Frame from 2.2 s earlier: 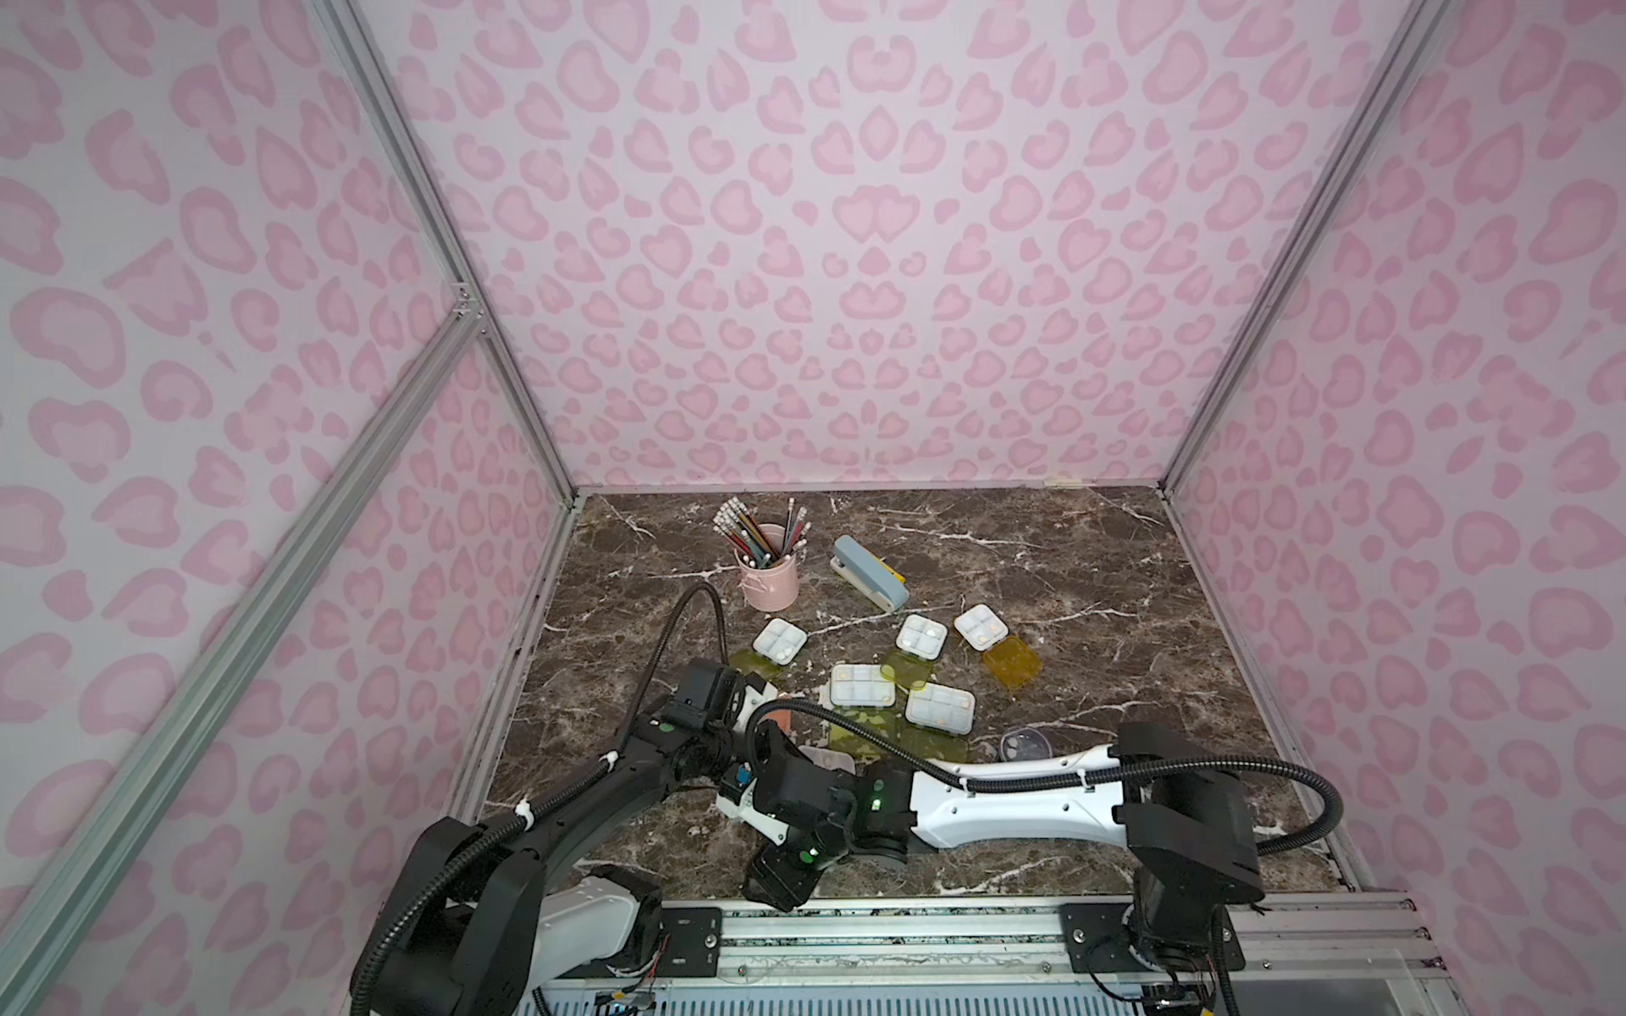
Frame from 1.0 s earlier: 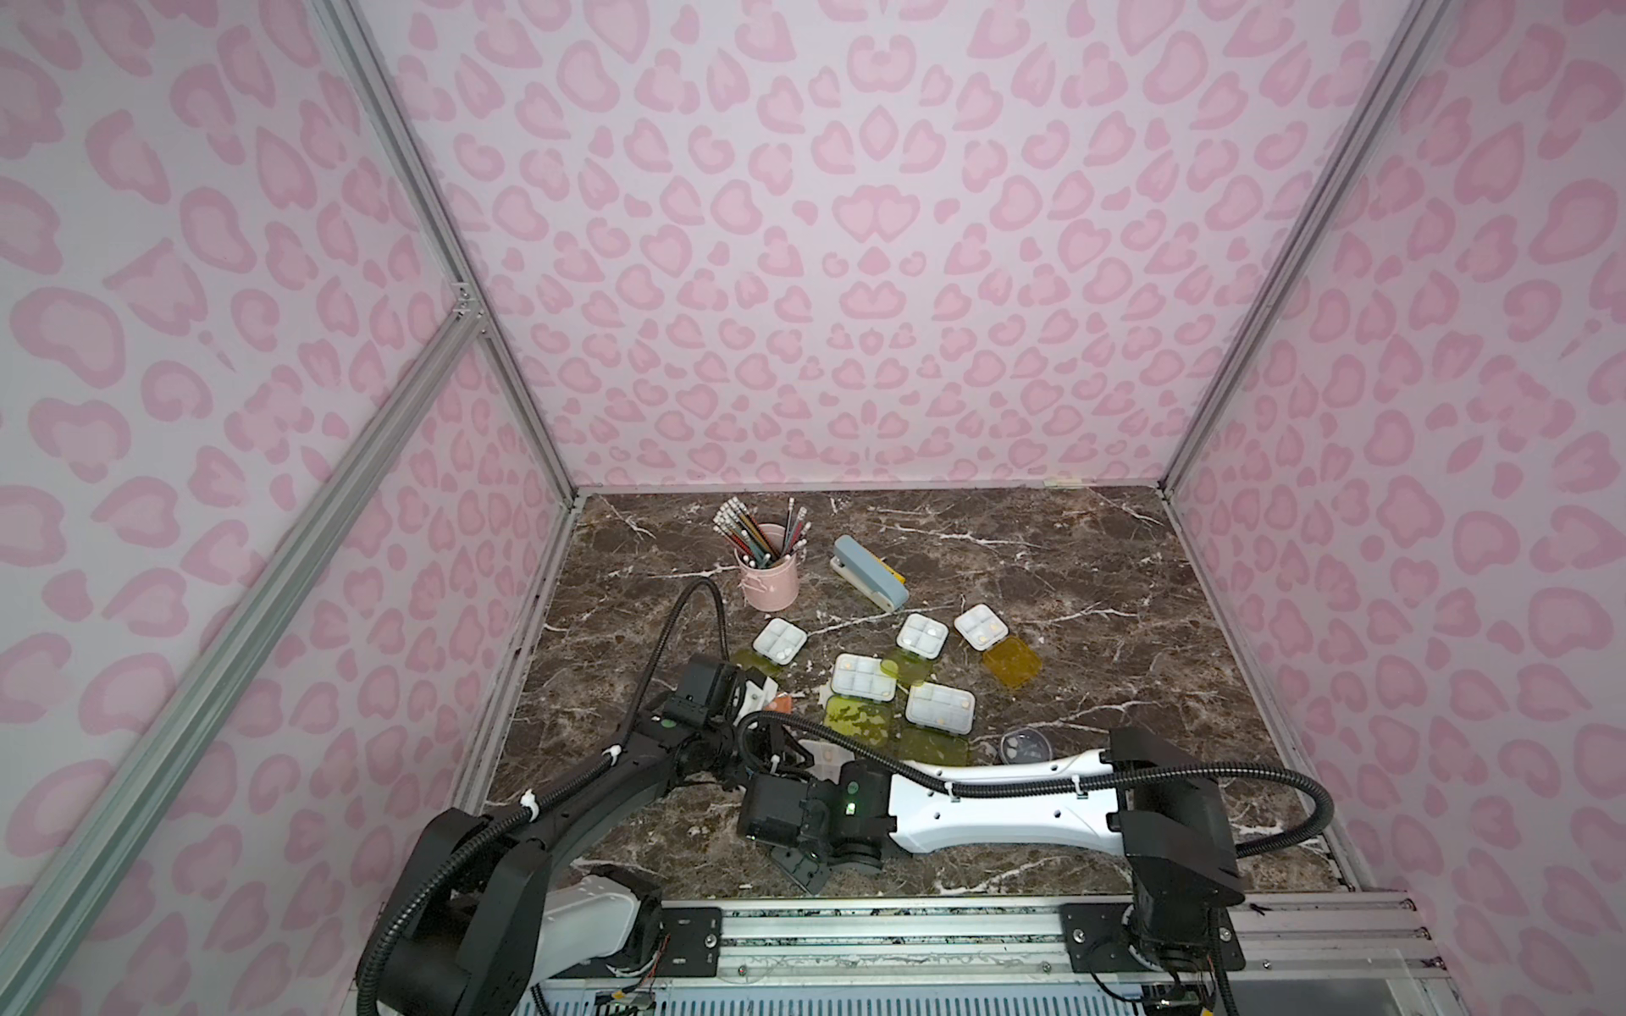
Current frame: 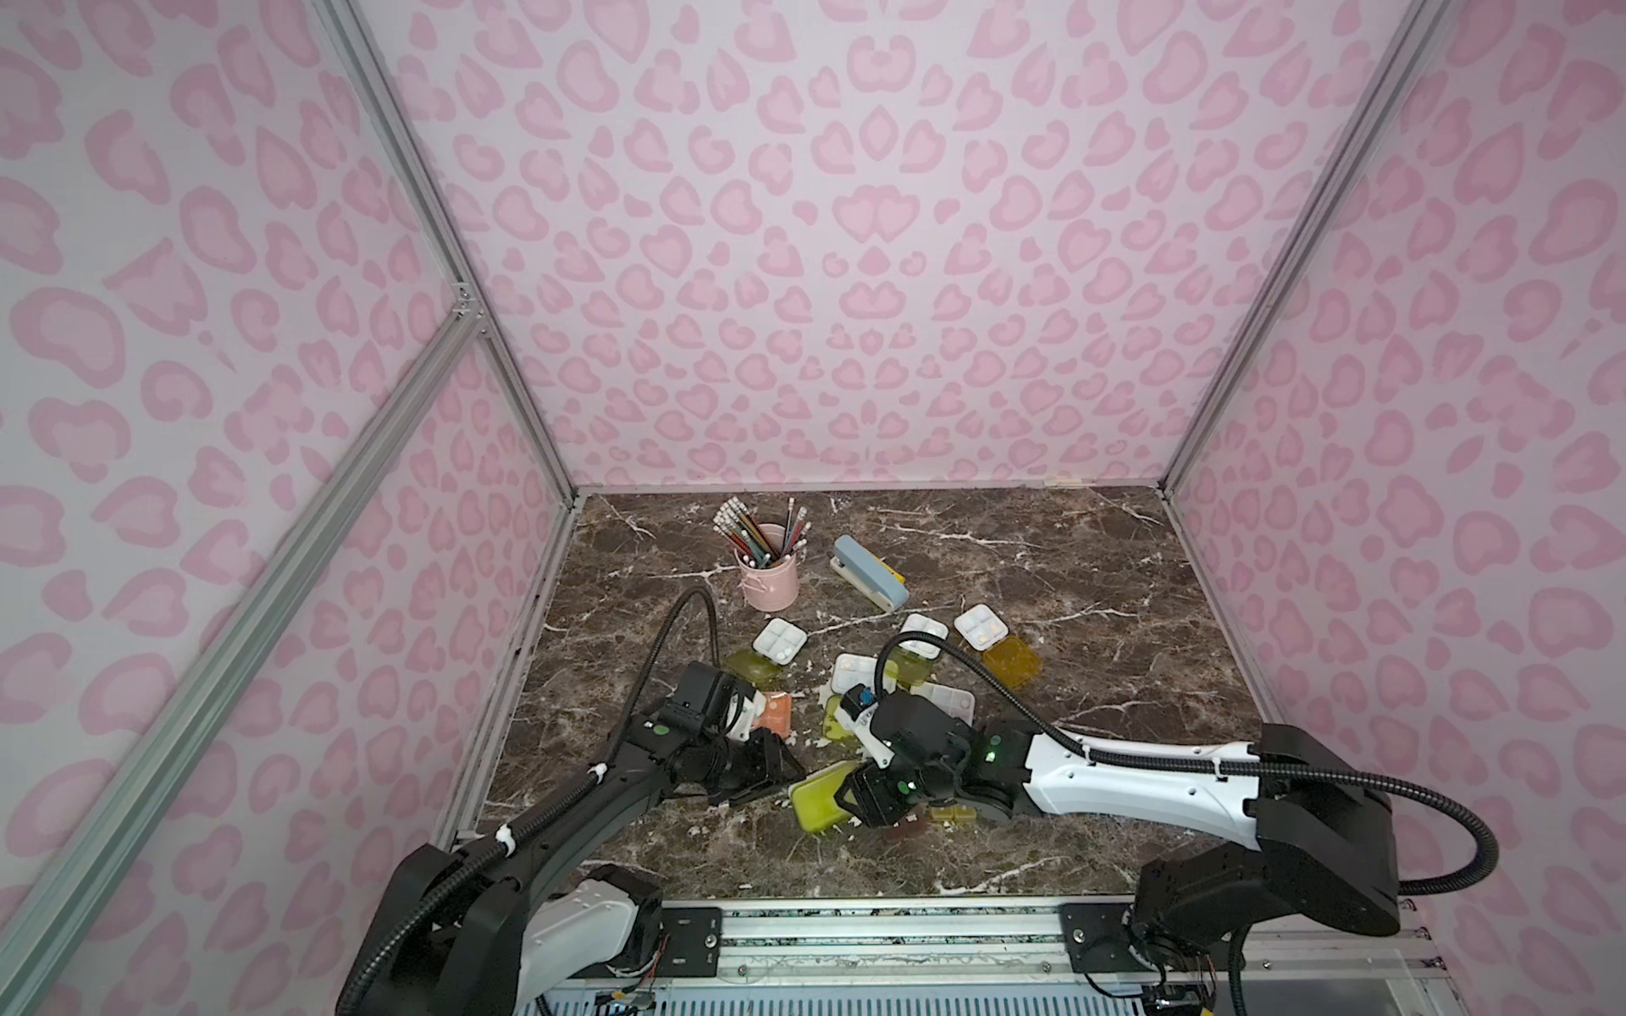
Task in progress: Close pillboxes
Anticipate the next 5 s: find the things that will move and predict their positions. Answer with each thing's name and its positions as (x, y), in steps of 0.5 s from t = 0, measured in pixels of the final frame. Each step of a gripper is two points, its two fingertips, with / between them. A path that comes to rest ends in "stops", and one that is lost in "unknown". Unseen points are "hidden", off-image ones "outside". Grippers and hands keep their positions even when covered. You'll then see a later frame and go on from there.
robot's right gripper: (837, 800)/(866, 778) (844, 790)/(871, 772) (856, 769)/(880, 761) (845, 778)/(869, 772) (844, 788)/(869, 782) (839, 793)/(863, 788) (828, 797)/(850, 791) (825, 797)/(848, 792) (826, 797)/(848, 792) (837, 766)/(860, 760) (892, 734)/(916, 731)

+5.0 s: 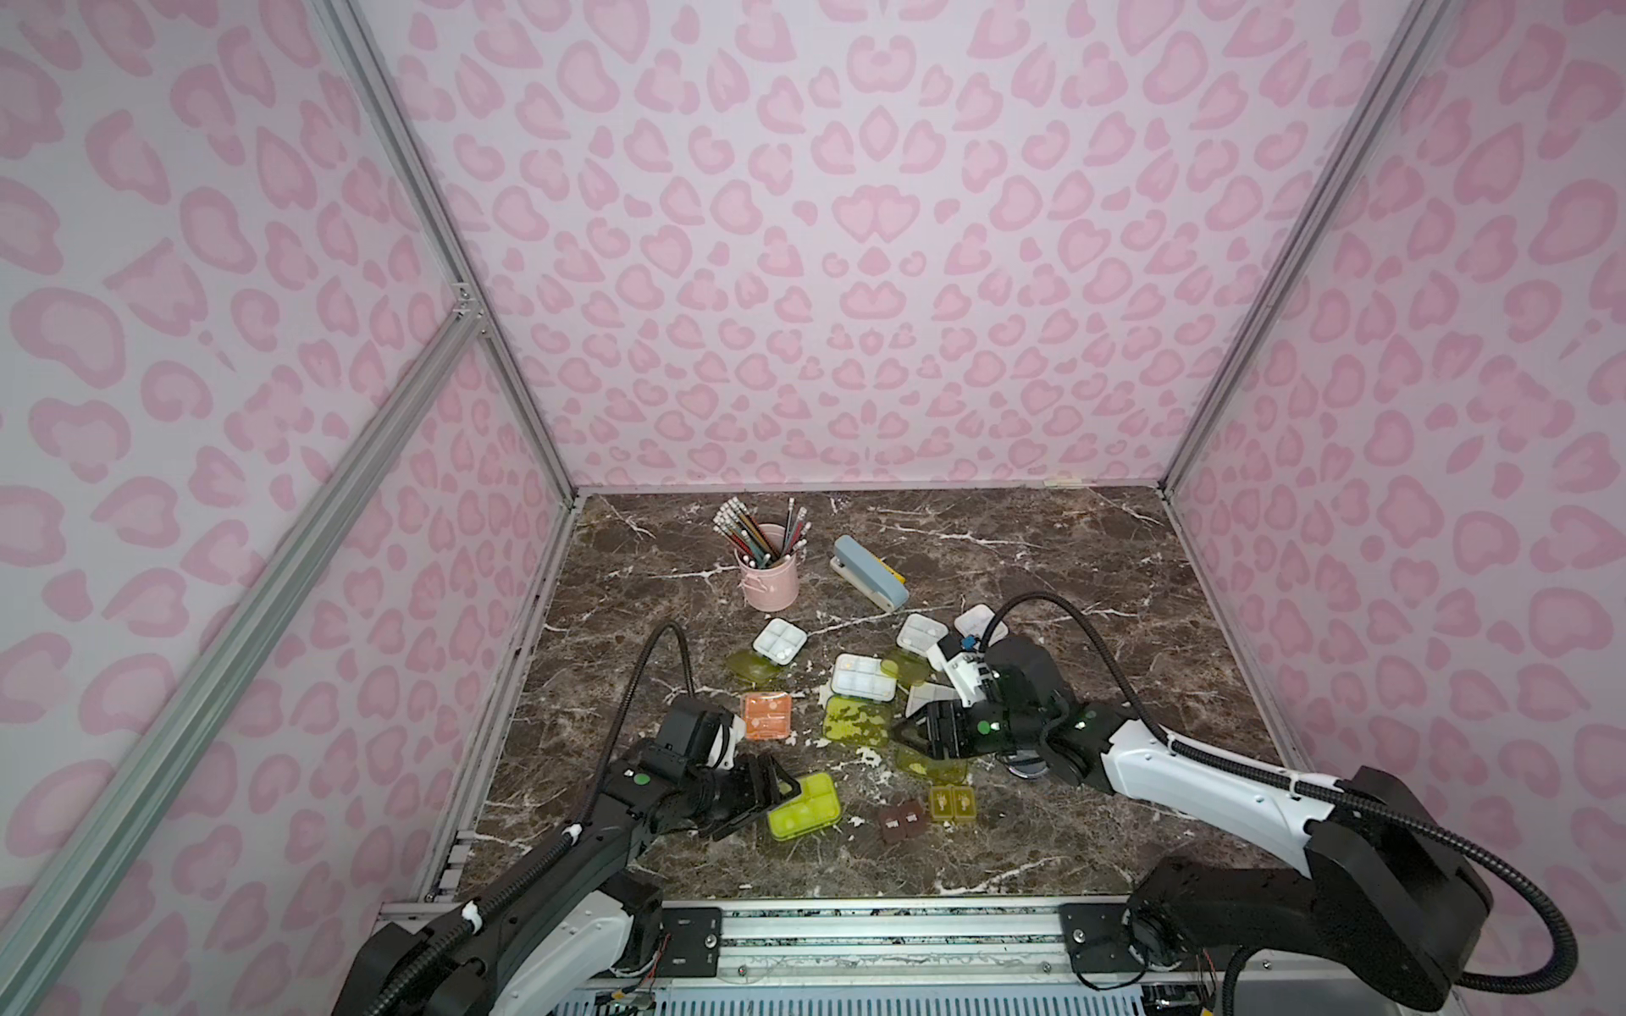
robot's left gripper: (762, 812)/(798, 790) (771, 764)/(811, 744) (879, 697)/(917, 688) (922, 702)/(959, 696) (928, 713)/(964, 707) (929, 715)/(964, 707) (934, 713)/(968, 705) (935, 713)/(968, 705) (932, 726)/(968, 717) stops
robot's right gripper: (892, 734)/(916, 731) (946, 727)/(971, 732) (957, 744)/(983, 752) (956, 758)/(981, 767) (949, 756)/(972, 765) (941, 753)/(962, 765) (942, 741)/(959, 756) (946, 734)/(965, 749) (947, 734)/(965, 748) (950, 738)/(968, 753) (954, 752)/(972, 770)

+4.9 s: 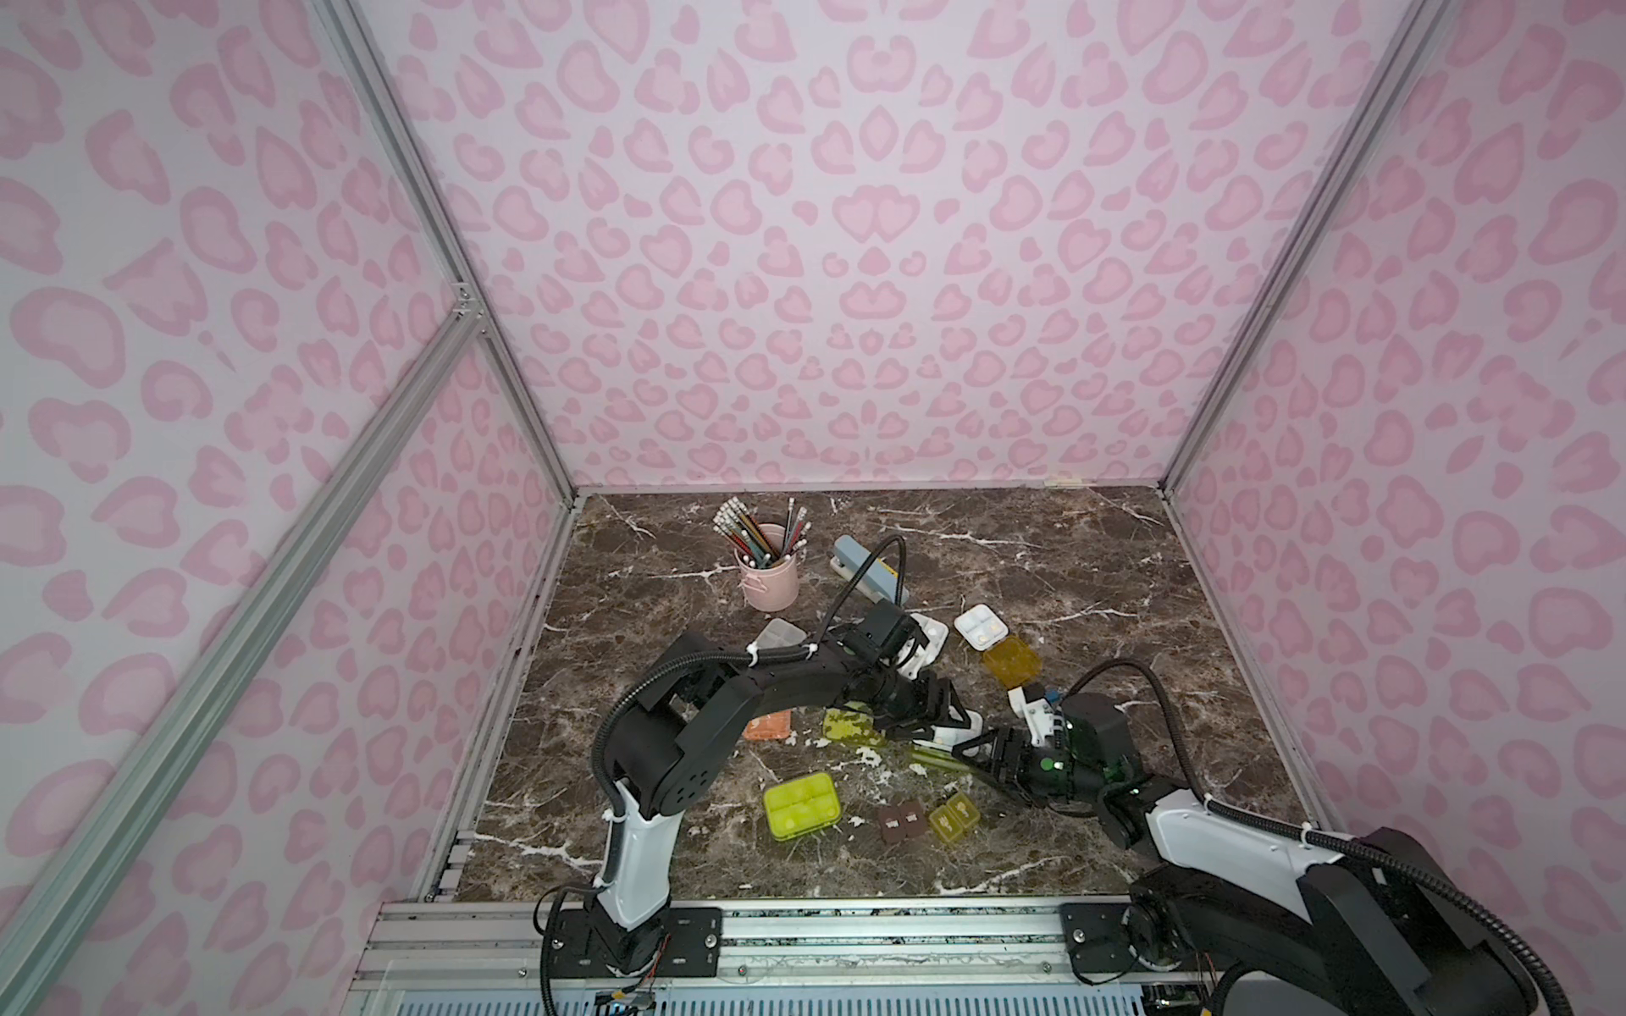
robot's right gripper: (954, 751)/(971, 768) (956, 745)/(971, 763) (958, 738)/(972, 763) (980, 721)/(986, 747) (992, 735)/(1000, 763) (988, 750)/(1006, 774) (987, 777)/(1004, 798) (984, 788)/(1003, 810) (971, 793)/(989, 813) (968, 772)/(982, 793) (966, 758)/(979, 780)

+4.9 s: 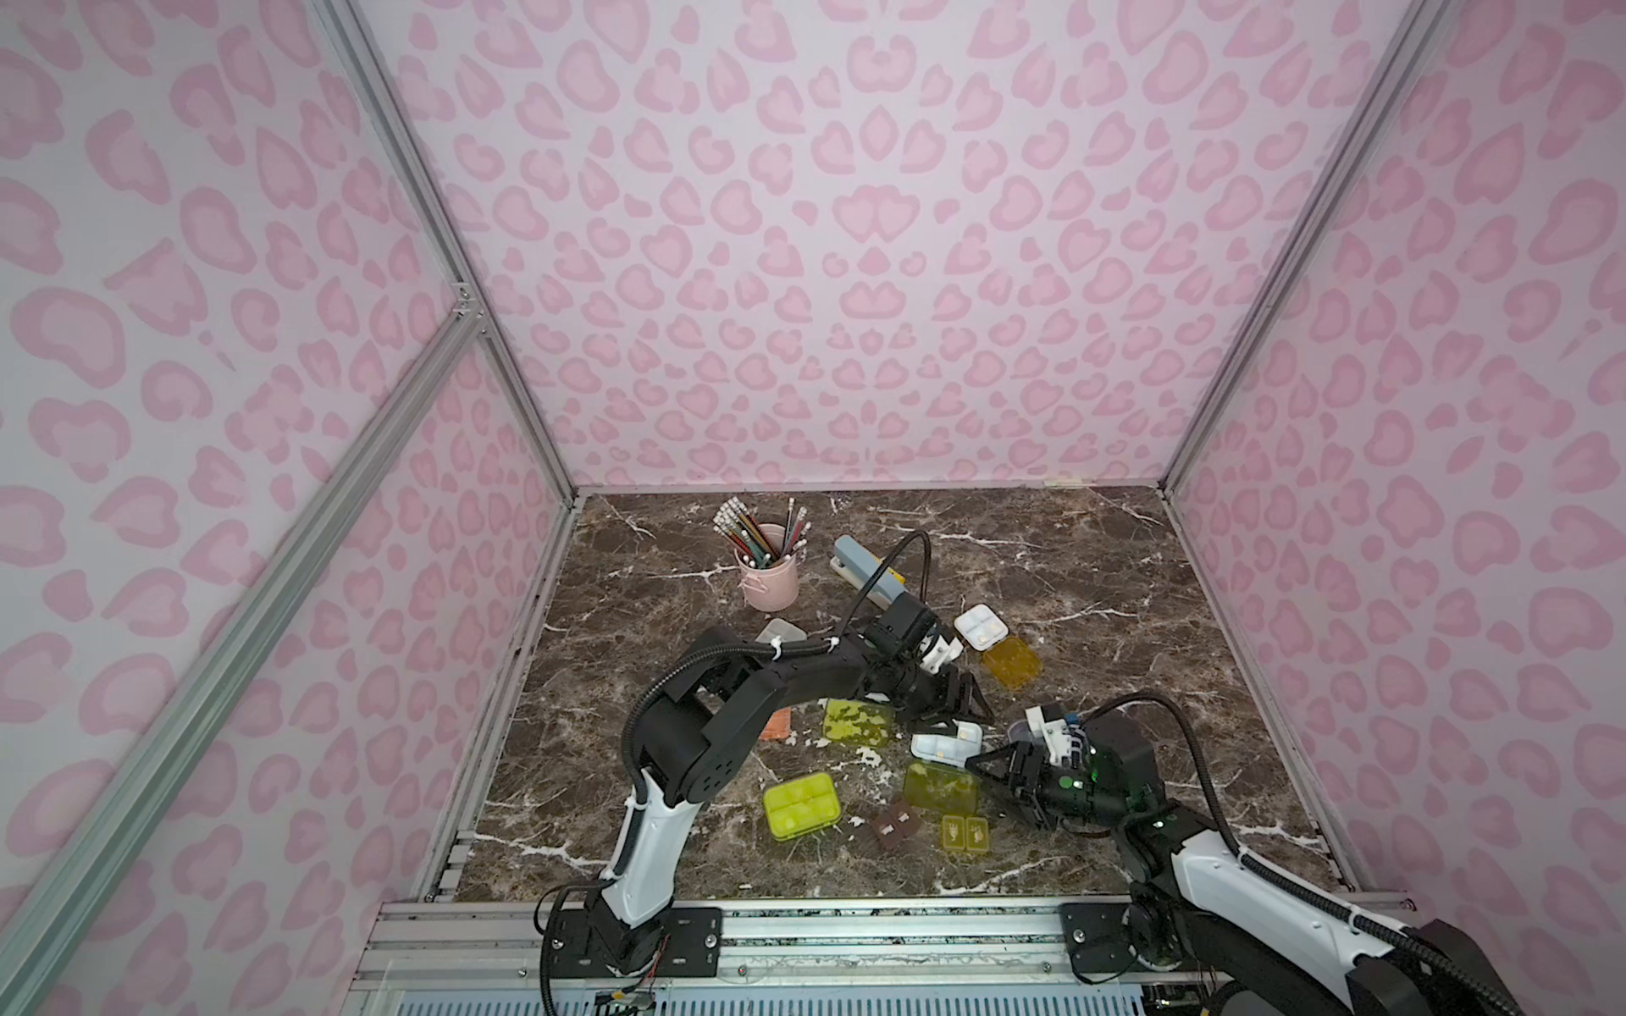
large white pillbox with green lid: (943, 765) (943, 765) (945, 763) (943, 751) (943, 739) (943, 736) stops
robot's left gripper: (957, 732)/(992, 722) (958, 732)/(993, 722) (959, 733)/(994, 722) (960, 727)/(996, 718) (957, 722)/(993, 714) (955, 724)/(992, 715) (927, 672)/(966, 662) (910, 715)/(949, 707) (912, 732)/(951, 724) stops
robot's right gripper: (966, 764)/(979, 785) (972, 777)/(991, 798) (947, 783)/(964, 804) (941, 763)/(957, 786) (935, 750)/(952, 773) (930, 737)/(949, 764) (933, 710)/(954, 732) (954, 724)/(982, 741) (954, 732)/(982, 746) (952, 730)/(975, 741) (952, 730)/(969, 739)

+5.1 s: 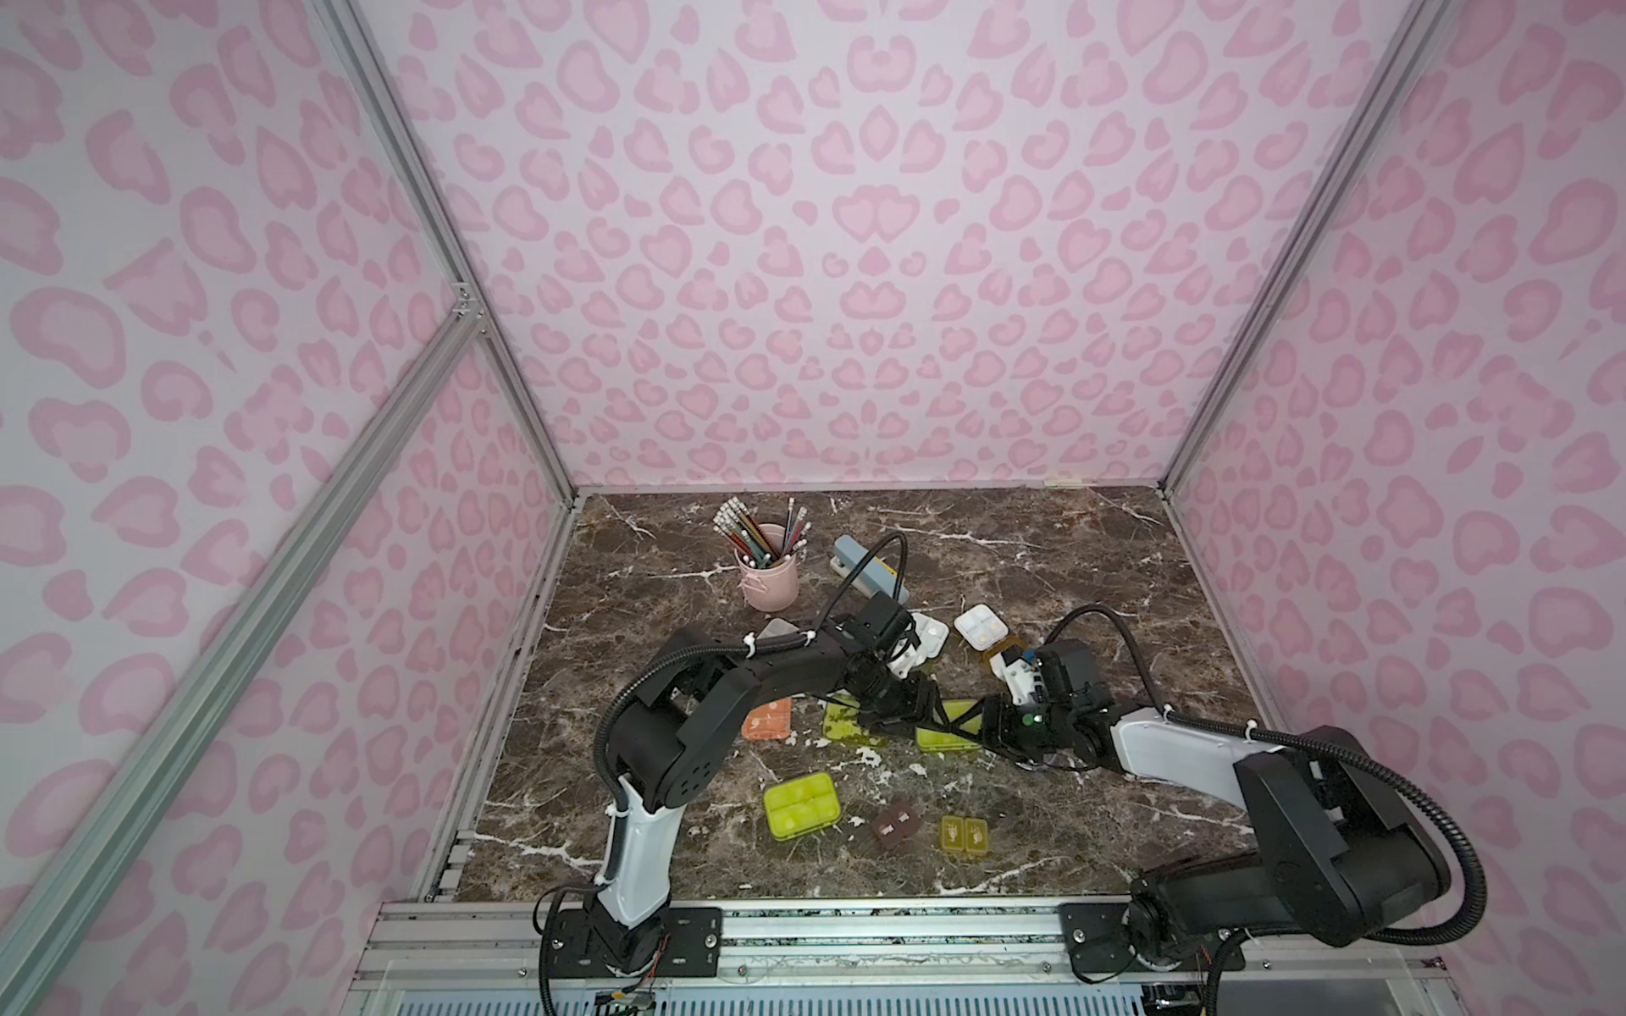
robot's left gripper: (918, 736)/(950, 731) (919, 732)/(953, 727) (906, 716)/(944, 711) (822, 688)/(864, 681) (741, 720)/(786, 690) (738, 703)/(780, 668) (739, 691)/(781, 656) (740, 689)/(782, 654) (741, 689)/(783, 654) (742, 675)/(784, 640) (739, 665)/(783, 631)
robot's right gripper: (952, 730)/(969, 739) (953, 733)/(975, 744) (966, 728)/(996, 741) (940, 677)/(972, 683) (816, 692)/(846, 684) (793, 660)/(824, 657) (774, 627)/(805, 625) stops

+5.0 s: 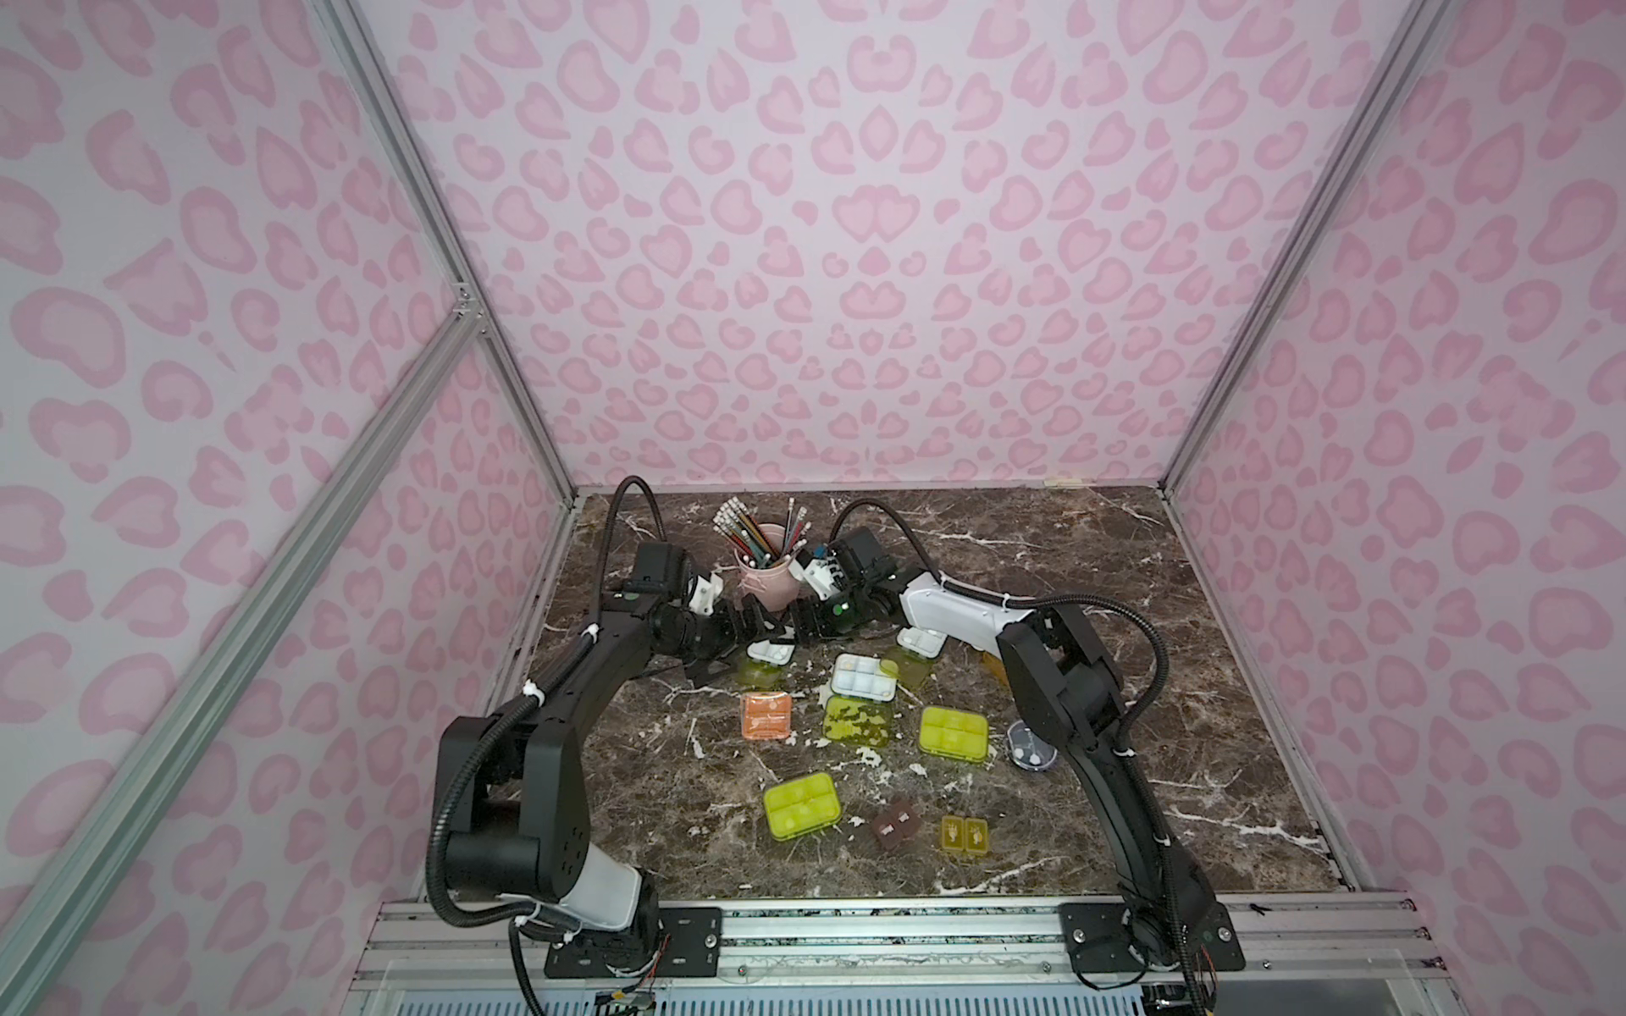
robot's left gripper: (739, 665)/(783, 631) (732, 698)/(777, 663) (740, 683)/(783, 647) (750, 666)/(791, 631) (756, 662)/(795, 628) (759, 660)/(798, 626) (759, 653)/(798, 619) (737, 659)/(778, 627) (715, 679)/(762, 651) (721, 649)/(763, 621) (731, 643)/(759, 620)

